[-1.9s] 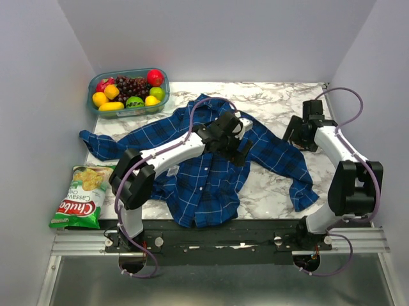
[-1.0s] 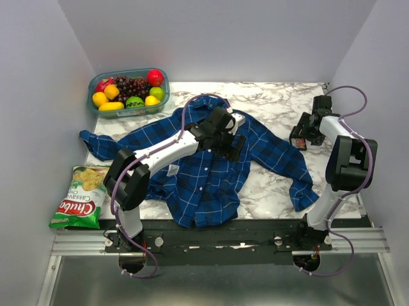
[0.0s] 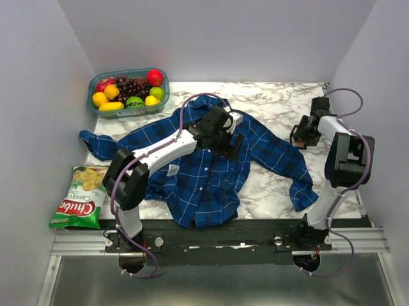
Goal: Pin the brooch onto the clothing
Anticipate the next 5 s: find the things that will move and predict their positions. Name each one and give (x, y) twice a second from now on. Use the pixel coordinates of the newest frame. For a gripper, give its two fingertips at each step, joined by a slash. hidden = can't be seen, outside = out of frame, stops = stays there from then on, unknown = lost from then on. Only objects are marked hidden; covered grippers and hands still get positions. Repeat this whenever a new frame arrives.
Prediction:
robot's right gripper: (296, 140)/(306, 145) (298, 140)/(304, 143) (300, 137)/(305, 140) (296, 136)/(308, 141) (294, 138)/(307, 144) (294, 137)/(312, 146) (294, 139)/(311, 146) (296, 140)/(309, 146) (297, 144)/(307, 148) (295, 147)/(307, 153) (294, 140)/(306, 146)

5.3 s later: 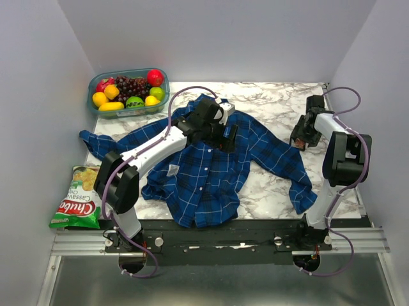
gold leaf brooch: (299, 142) (299, 142) (300, 142) (298, 140) (298, 140) (298, 140) (298, 138) (298, 142) (299, 154) (300, 159) (300, 159)
robot's left gripper: (217, 143)/(235, 150) (217, 142)/(235, 149) (217, 142)/(235, 149) (217, 142)/(234, 148) (216, 141)/(234, 147) (216, 141)/(234, 147) (216, 141)/(234, 147) (215, 136)/(232, 142) (218, 134)/(231, 136) stops
robot's right gripper: (296, 140)/(308, 146) (296, 140)/(309, 145) (297, 140)/(307, 145) (302, 141)/(304, 142) (303, 140)/(304, 141) (302, 140)/(304, 140) (302, 139)/(303, 140) (299, 134)/(299, 134) (273, 127)/(273, 127) (298, 145)/(303, 148) (300, 152)/(305, 155)

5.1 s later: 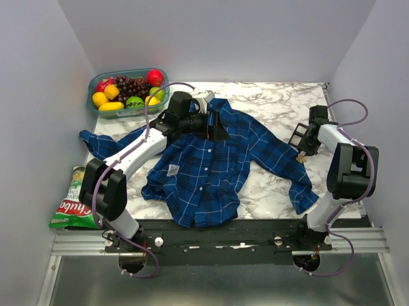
robot's left gripper: (217, 134)/(231, 137) (217, 134)/(231, 137) (217, 134)/(231, 137) (219, 135)/(233, 139) (223, 138)/(236, 142) stops
robot's right gripper: (301, 152)/(306, 155) (302, 154)/(306, 156) (304, 155)/(304, 155) (304, 141)/(304, 141) (301, 153)/(303, 154) (306, 153)/(311, 155) (306, 154)/(310, 156) (305, 154)/(309, 157) (302, 155)/(311, 160) (305, 152)/(310, 155) (303, 157)/(308, 160)

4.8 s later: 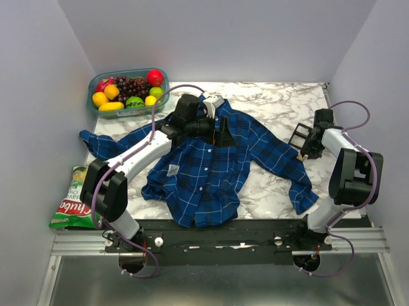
robot's left gripper: (224, 139)/(238, 144) (225, 137)/(238, 143) (225, 138)/(238, 144) (226, 140)/(239, 145) (228, 142)/(241, 147) (228, 142)/(241, 148) (228, 143)/(241, 148) (228, 143)/(241, 149) (228, 142)/(241, 148) (228, 143)/(242, 149) (239, 157)/(252, 165)
robot's right gripper: (303, 155)/(308, 158) (303, 158)/(307, 160) (305, 159)/(305, 159) (305, 151)/(305, 151) (296, 144)/(296, 144) (301, 155)/(306, 157) (301, 157)/(305, 159) (302, 157)/(302, 157) (296, 153)/(296, 153) (297, 150)/(301, 152) (284, 164)/(294, 168)

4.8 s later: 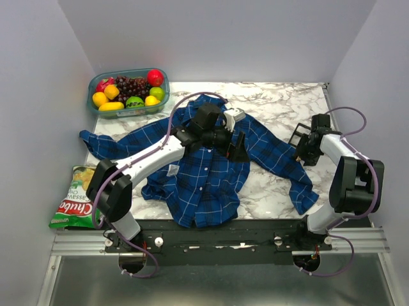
gold leaf brooch: (298, 158) (287, 159) (277, 160) (277, 161) (277, 161) (277, 161) (277, 161) (276, 160) hidden hidden hidden
robot's right gripper: (292, 159)/(303, 164) (265, 165)/(276, 169) (265, 156)/(279, 162) (274, 154)/(285, 160) (275, 152)/(288, 160) (278, 158)/(287, 163) (273, 161)/(282, 166) (271, 158)/(281, 165) (277, 161)/(279, 163) (282, 149)/(282, 149) (265, 157)/(265, 157)

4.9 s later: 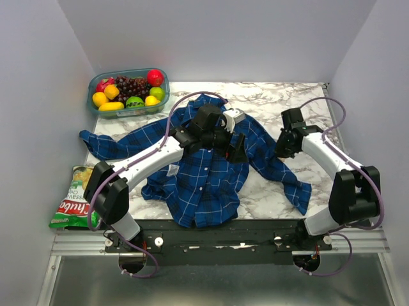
robot's left gripper: (234, 149)/(248, 159) (223, 137)/(238, 144) (223, 139)/(239, 146) (224, 141)/(240, 147) (226, 140)/(241, 147) (228, 140)/(242, 146) (228, 139)/(242, 145) stops
robot's right gripper: (275, 155)/(275, 155) (232, 155)/(251, 160) (274, 150)/(290, 159) (281, 150)/(291, 158) (285, 151)/(289, 155) (286, 152)/(289, 155) (287, 154)/(289, 157) (288, 154)/(290, 157) (288, 158)/(290, 161) stops

